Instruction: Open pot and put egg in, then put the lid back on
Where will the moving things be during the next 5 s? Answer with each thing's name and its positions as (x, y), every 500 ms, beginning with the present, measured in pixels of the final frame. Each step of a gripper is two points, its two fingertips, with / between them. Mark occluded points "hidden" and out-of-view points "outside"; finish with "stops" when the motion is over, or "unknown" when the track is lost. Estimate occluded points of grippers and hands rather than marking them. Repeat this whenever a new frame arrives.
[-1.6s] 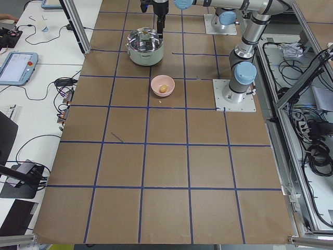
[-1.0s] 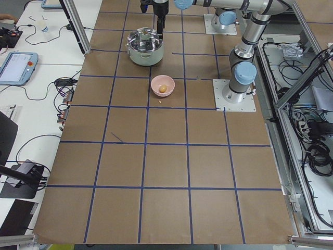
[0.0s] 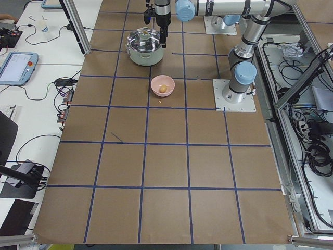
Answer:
glass pot lid: (145, 39) (145, 39) (145, 39) (145, 39) (145, 39) (145, 39) (145, 39) (145, 39) (145, 39) (144, 28) (143, 18)
robot's left gripper: (164, 48)/(166, 38) (164, 72)/(165, 61) (162, 87)/(163, 76) (162, 89)/(162, 79) (160, 91)/(161, 81) (160, 93)/(161, 83) (161, 93)/(161, 83) (161, 93)/(162, 83) (163, 94)/(164, 83) stops
robot's right gripper: (146, 7)/outside (142, 15)/(143, 9) (140, 21)/(142, 15) (140, 22)/(142, 15) (140, 22)/(142, 16) (141, 26)/(143, 20) (142, 36)/(146, 29) (142, 38)/(145, 31) (143, 37)/(145, 33) (142, 33)/(144, 29) (140, 16)/(142, 12)

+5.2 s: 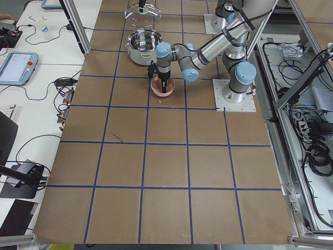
brown egg: (164, 87) (164, 87) (164, 87) (162, 79) (160, 68) (156, 60) (152, 54) (147, 47) (145, 45) (145, 47) (145, 48)
glass pot lid: (143, 15) (143, 8) (144, 2) (144, 0) (144, 0) hidden hidden hidden hidden hidden hidden
robot's left gripper: (165, 93)/(165, 85) (164, 92)/(165, 86) (164, 92)/(164, 86) (160, 88)/(161, 81) (159, 72)/(159, 65) (155, 63)/(155, 57) (144, 45)/(144, 39) (144, 44)/(144, 38) (144, 49)/(144, 43) (143, 46)/(143, 38) (149, 37)/(149, 27)
robot's right gripper: (140, 11)/(142, 7) (140, 0)/outside outside outside outside outside outside outside outside outside outside

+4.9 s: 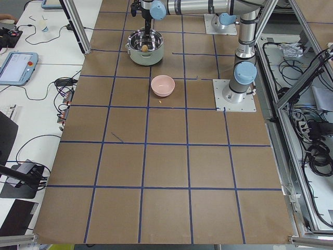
glass pot lid: hidden (144, 3) (143, 13) (142, 27) (144, 36) (144, 37) stops
robot's left gripper: (148, 38)/(148, 28) (156, 34)/(156, 24) (161, 38)/(161, 28) (162, 41)/(162, 30) stops
robot's right gripper: outside outside (140, 9)/(142, 6) (139, 24)/(141, 21) (141, 32)/(144, 29) (142, 34)/(144, 30) (142, 34)/(144, 31) (143, 35)/(145, 31) (142, 34)/(144, 30) (139, 25)/(141, 20) (141, 5)/outside

